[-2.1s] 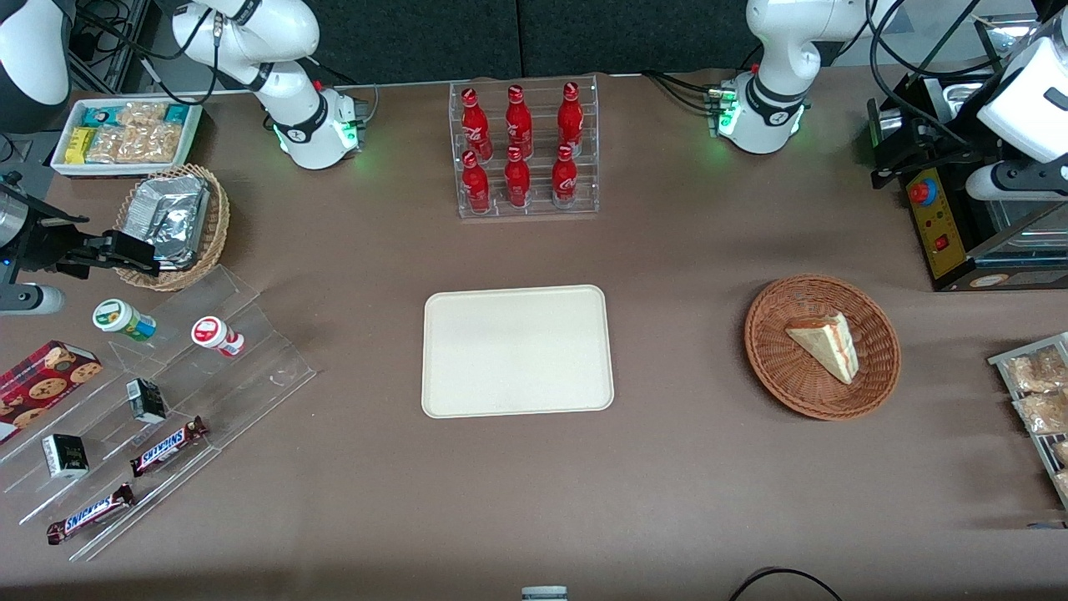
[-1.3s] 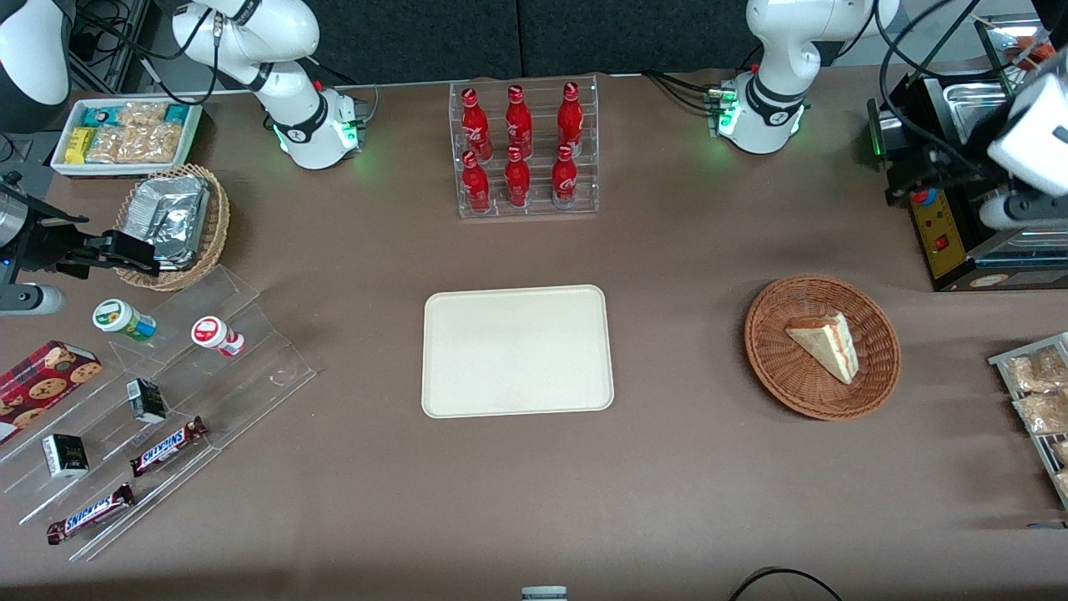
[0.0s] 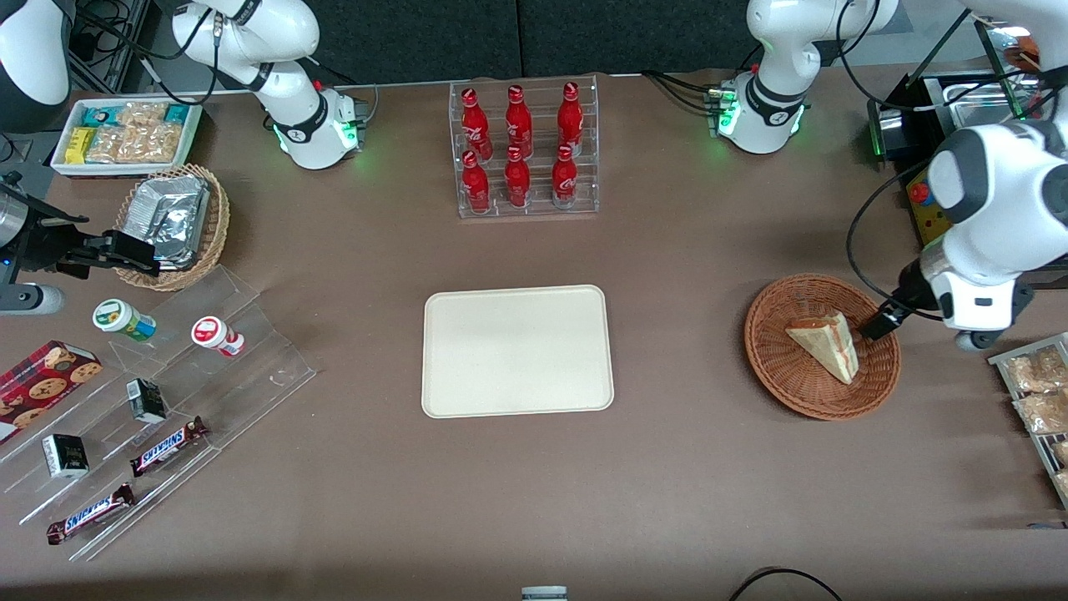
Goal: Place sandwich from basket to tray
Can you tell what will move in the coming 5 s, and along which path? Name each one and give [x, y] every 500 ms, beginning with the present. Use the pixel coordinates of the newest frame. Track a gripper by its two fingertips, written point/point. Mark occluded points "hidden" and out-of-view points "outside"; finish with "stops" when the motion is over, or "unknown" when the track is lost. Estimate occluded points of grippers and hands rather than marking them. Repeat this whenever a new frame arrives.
triangular sandwich: [826, 346] [826, 346] [826, 346] [826, 346] [825, 347] [825, 348] [817, 344] [790, 324] [720, 319] [651, 326] [594, 338]
gripper: [864, 332]/[895, 298] [843, 333]/[871, 300] [828, 346]/[854, 313] [820, 349]/[846, 317] [813, 346]/[839, 314] [817, 338]/[827, 326] [817, 326]/[826, 317] [786, 295]/[793, 291] [711, 287]/[720, 283] [649, 293]/[658, 291] [586, 302]/[594, 301]

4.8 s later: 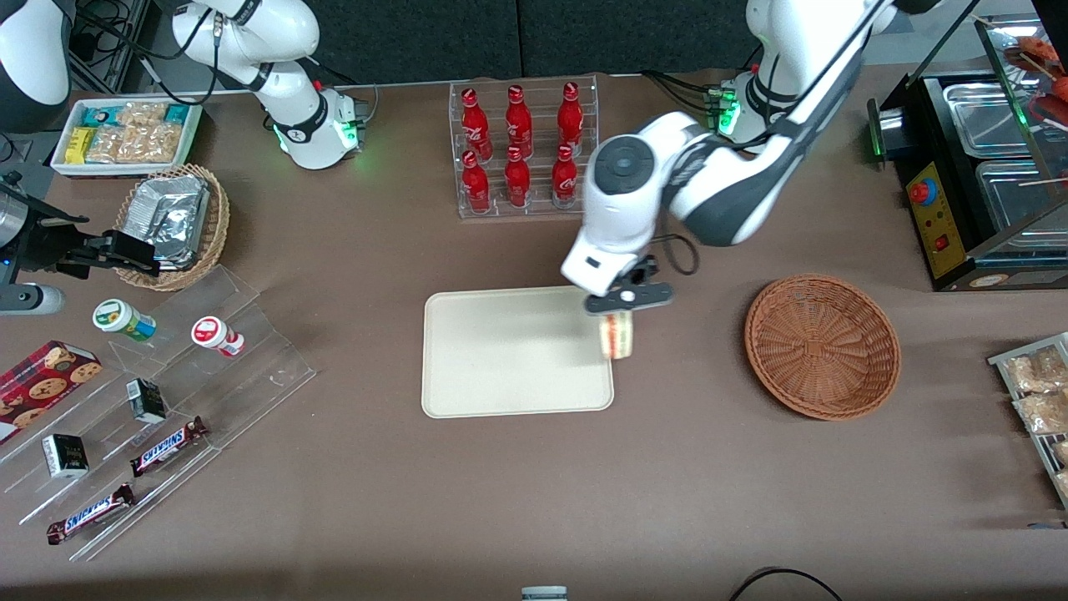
triangular sandwich: [616, 331] [569, 346] [558, 350] stops
gripper: [608, 294]/[616, 293] [565, 317]/[574, 316] [550, 330]/[558, 329] [542, 333]/[564, 331] [537, 344]/[585, 332] [585, 343]/[636, 321] [639, 344]/[692, 319] [731, 317]/[793, 298] [813, 289]/[882, 279] [856, 273]/[928, 266] [843, 273]/[914, 266]

